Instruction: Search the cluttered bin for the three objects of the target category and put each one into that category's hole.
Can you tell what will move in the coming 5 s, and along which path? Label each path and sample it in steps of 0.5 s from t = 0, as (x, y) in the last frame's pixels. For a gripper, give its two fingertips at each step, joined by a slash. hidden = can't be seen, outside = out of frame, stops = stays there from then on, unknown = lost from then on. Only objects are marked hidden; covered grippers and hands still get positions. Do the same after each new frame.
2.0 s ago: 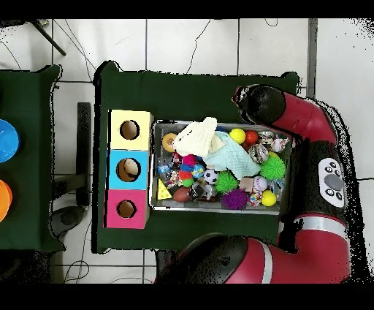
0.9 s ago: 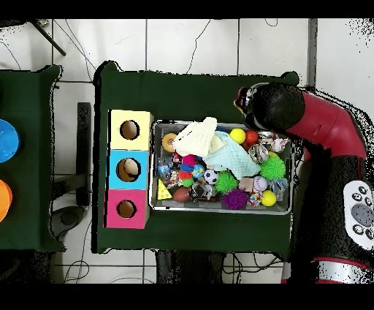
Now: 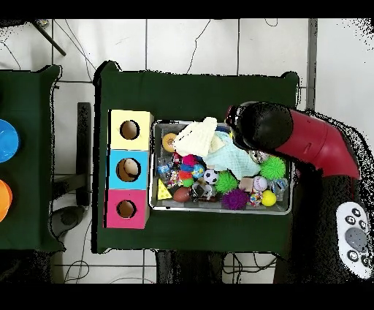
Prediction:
gripper: (250, 117)/(250, 117) (237, 127)/(237, 127) (226, 133)/(226, 133) (219, 135)/(219, 135) (214, 133)/(214, 133) (203, 132)/(203, 132) (188, 145)/(188, 145) (184, 152)/(184, 152) (179, 158)/(179, 158) (173, 167)/(173, 167) (165, 178)/(165, 178)

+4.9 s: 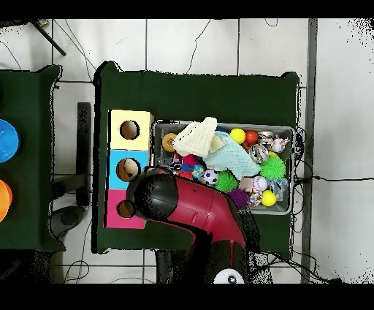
small brown plush animal: hidden hidden (153, 191) (144, 194) (140, 194) (143, 191) (148, 195) (147, 197) (146, 199) (144, 201) (141, 205)
gripper: (168, 175)/(168, 175) (162, 184)/(162, 184) (157, 191)/(157, 191) (147, 195)/(147, 195) (145, 195)/(145, 195) (149, 192)/(149, 192) (153, 197)/(153, 197) (153, 199)/(153, 199) (151, 201)/(151, 201) (151, 202)/(151, 202) (148, 208)/(148, 208)

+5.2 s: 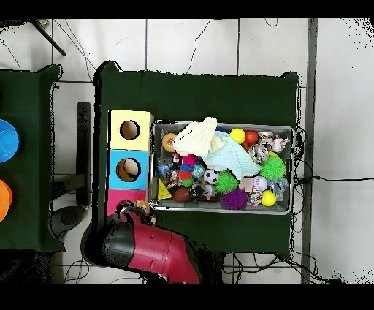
small brown plush animal: (140, 207) (136, 205) (134, 204) (133, 206) (134, 209) (132, 212) (128, 213) stops
gripper: (146, 210)/(146, 210) (142, 206)/(142, 206) (139, 206)/(139, 206) (140, 208)/(140, 208) (139, 212)/(139, 212) (136, 215)/(136, 215) (129, 217)/(129, 217) (125, 218)/(125, 218) (120, 215)/(132, 219) (121, 214)/(133, 219) (120, 220)/(132, 224)

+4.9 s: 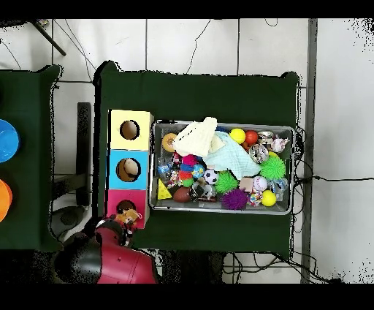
small brown plush animal: (128, 218) (129, 209) stops
gripper: (120, 218)/(132, 222) (114, 229)/(126, 234) (112, 227)/(124, 233) (112, 221)/(125, 228) (128, 215)/(140, 222) (145, 212)/(156, 220) (154, 218)/(154, 218) (156, 217)/(156, 217) (163, 202)/(163, 202) (162, 198)/(162, 198) (158, 200)/(158, 200)

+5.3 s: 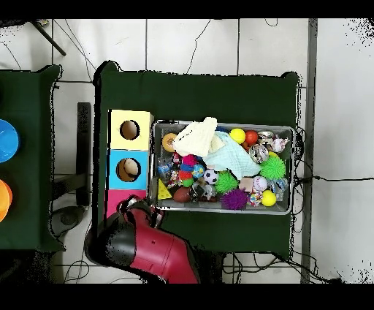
gripper: (153, 200)/(153, 200) (145, 200)/(145, 200) (143, 199)/(143, 199) (142, 200)/(142, 200) (139, 201)/(139, 201) (135, 201)/(135, 201) (135, 200)/(135, 200) (145, 197)/(145, 197) (145, 198)/(145, 198) (141, 202)/(141, 202) (144, 205)/(144, 205)

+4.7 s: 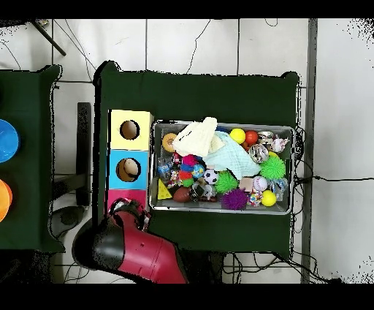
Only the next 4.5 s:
gripper: (141, 203)/(141, 203) (145, 206)/(145, 206) (142, 209)/(142, 209) (135, 211)/(135, 211) (133, 212)/(133, 212) (135, 212)/(135, 212) (137, 214)/(137, 214) (138, 214)/(138, 214) (135, 222)/(135, 222) (132, 224)/(132, 224)

